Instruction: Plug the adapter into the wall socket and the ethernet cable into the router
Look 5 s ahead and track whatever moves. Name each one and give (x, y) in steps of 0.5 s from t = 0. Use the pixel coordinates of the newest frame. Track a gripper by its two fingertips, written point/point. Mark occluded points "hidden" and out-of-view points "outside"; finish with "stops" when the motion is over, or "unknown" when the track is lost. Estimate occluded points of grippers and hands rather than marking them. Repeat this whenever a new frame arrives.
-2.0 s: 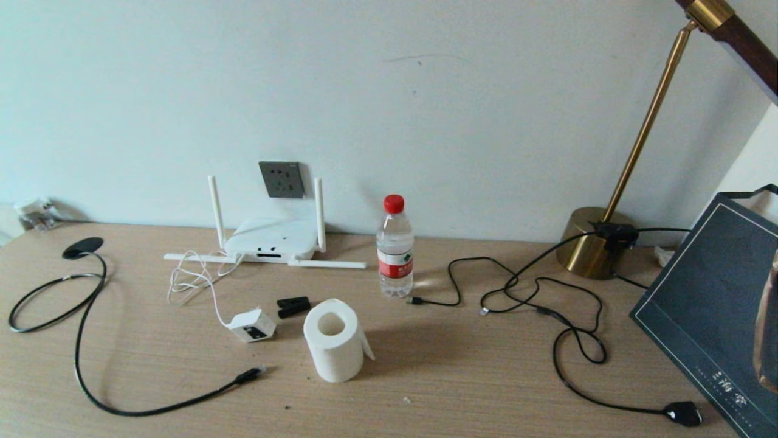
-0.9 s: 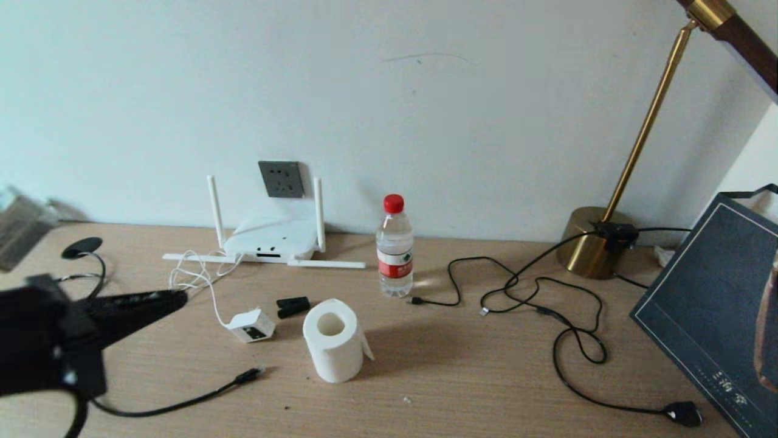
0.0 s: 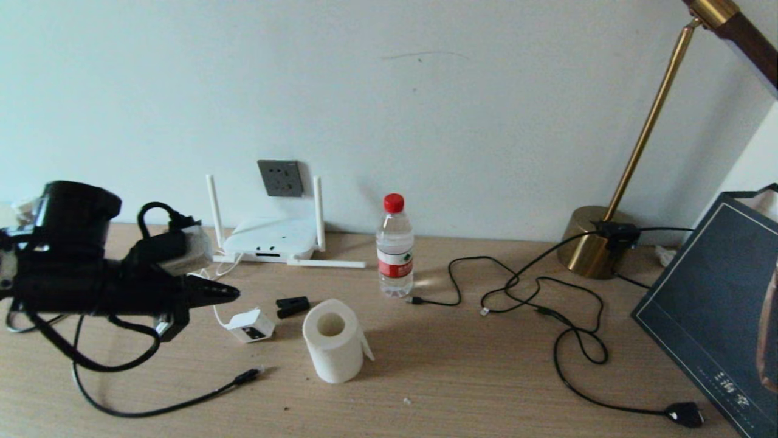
white power adapter: (252, 325) (252, 325) (252, 325) (252, 325) (252, 325) (252, 325) (252, 325) (246, 304) (238, 281) (231, 257) (177, 288)
robot's left gripper: (235, 290)/(235, 292) (236, 308)/(235, 315) (246, 292)/(239, 332) (251, 289)/(241, 340) (256, 288)/(244, 340) (263, 292)/(251, 345) (266, 302)/(256, 341) (265, 314)/(261, 327) (273, 303)/(271, 316) (244, 249)/(245, 260) (183, 270)/(185, 282)

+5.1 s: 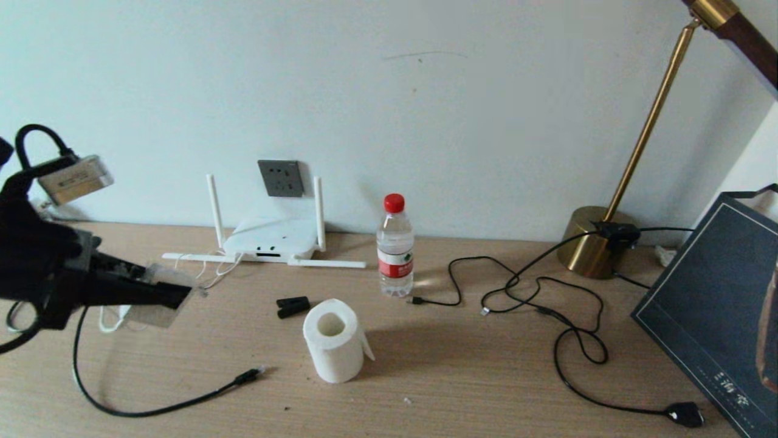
white power adapter: (162, 297) (211, 261) (233, 226) (248, 192) (257, 182) (260, 184) (260, 187) (262, 191) (261, 195) (259, 186) (261, 187)
robot's left gripper: (179, 277)/(183, 287) (214, 250)/(224, 249) (251, 216)/(263, 216) (252, 166)/(265, 166) (263, 175)/(275, 175) (263, 178)/(275, 178) (265, 180)/(277, 181) (267, 187)/(278, 189) (265, 191)/(276, 192) (264, 181)/(275, 183) (266, 183)/(277, 184)

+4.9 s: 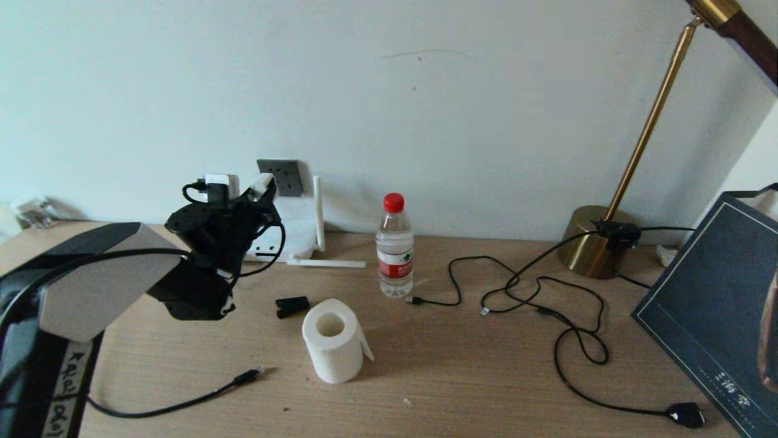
robot's left gripper: (266, 183)/(277, 184) (266, 183)/(278, 184) (266, 180)/(278, 182) (268, 180)/(279, 182) (270, 178)/(281, 180) (271, 174)/(282, 176) (271, 174)/(282, 175) (270, 172)/(281, 173) (271, 175)/(282, 176) (269, 176)/(289, 177) (262, 173)/(296, 176)

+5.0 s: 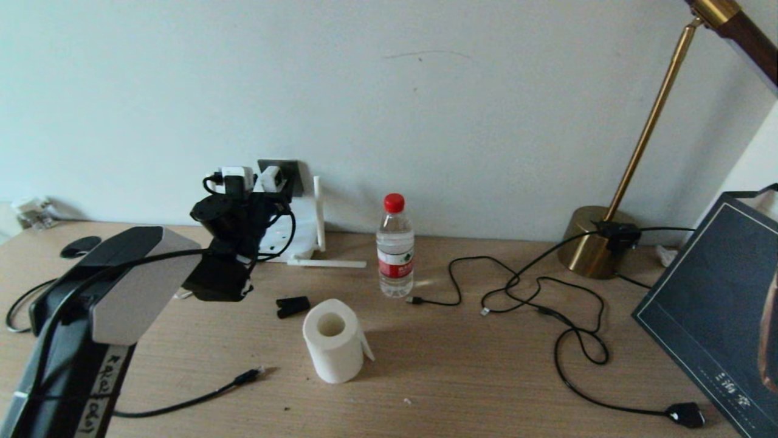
robot's left gripper: (262, 173)/(296, 176) (259, 178)/(300, 182) (232, 164)/(282, 168) (179, 179)/(244, 185) (142, 288)/(211, 333) (146, 420)/outside (194, 372)/outside (224, 341)/(220, 408) (239, 338)/(237, 398) (242, 342)/(240, 400) (243, 357)/(240, 386)

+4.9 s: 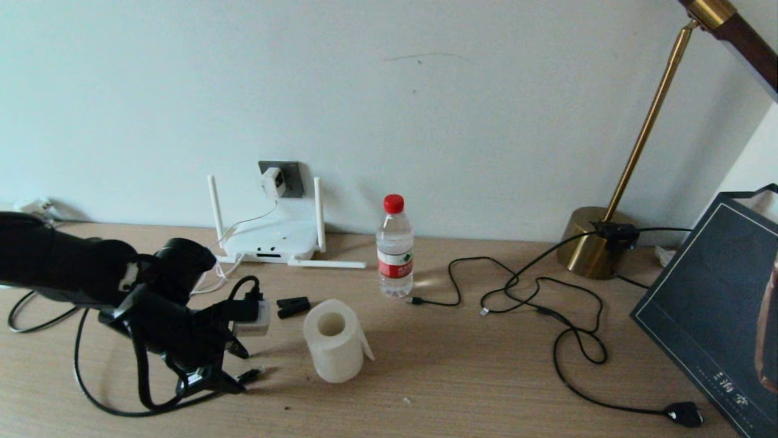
black ethernet cable: (107, 343) (109, 333) (113, 324) (116, 287) (125, 280) (145, 272) (160, 266) (170, 263) (190, 265) (207, 274) (217, 274)
robot's left gripper: (243, 355)/(241, 387) (243, 372)/(242, 374) (254, 350)/(254, 352) (251, 276)/(252, 278) (269, 270)/(270, 273) (315, 230)/(315, 233) (338, 229)/(339, 232) (350, 219)/(351, 223) (376, 239)/(376, 242) (403, 274)/(403, 278) (419, 267)/(419, 271)
robot's right gripper: outside outside outside outside outside outside (638, 277)/(640, 279) (482, 241)/(493, 247) (433, 249)/(456, 250) (449, 280)/(473, 269) (448, 278)/(472, 260)

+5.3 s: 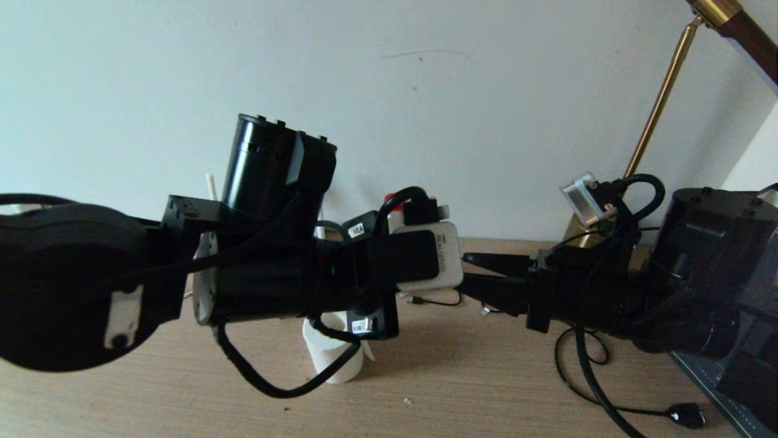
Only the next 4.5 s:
black ethernet cable: (220, 271) (221, 273) (222, 274) (223, 274) (224, 274) (224, 274) (225, 263) (223, 236) (222, 232) (231, 226)
robot's left gripper: (427, 268)/(428, 271) (430, 268)/(430, 271) (433, 267)/(434, 271) (436, 268)/(437, 271) (439, 272)/(439, 276) (440, 265)/(443, 290) (417, 237)/(427, 307) (394, 170)/(412, 257) (401, 127)/(414, 231) (418, 109)/(434, 212)
robot's right gripper: (445, 278)/(470, 258) (443, 281)/(469, 261) (443, 283)/(468, 262) (451, 275)/(460, 268) (455, 274)/(456, 272) (455, 274)/(457, 272) (456, 264)/(458, 263) (448, 180)/(450, 184) (431, 161)/(431, 168) (444, 169)/(445, 176)

